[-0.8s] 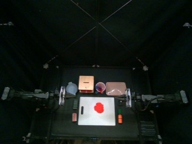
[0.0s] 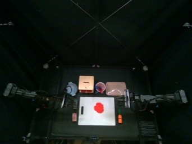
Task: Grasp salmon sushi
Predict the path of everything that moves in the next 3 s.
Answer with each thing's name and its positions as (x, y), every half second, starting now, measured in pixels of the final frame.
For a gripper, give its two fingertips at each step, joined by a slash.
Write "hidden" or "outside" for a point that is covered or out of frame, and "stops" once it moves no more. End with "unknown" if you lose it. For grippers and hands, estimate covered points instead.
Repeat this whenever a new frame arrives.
robot's left gripper: (76, 102)/(75, 106) (75, 106)/(76, 110) (74, 109)/(76, 111) (72, 111)/(75, 112) (72, 114)/(76, 116) (71, 115)/(77, 116) (71, 116)/(78, 118)

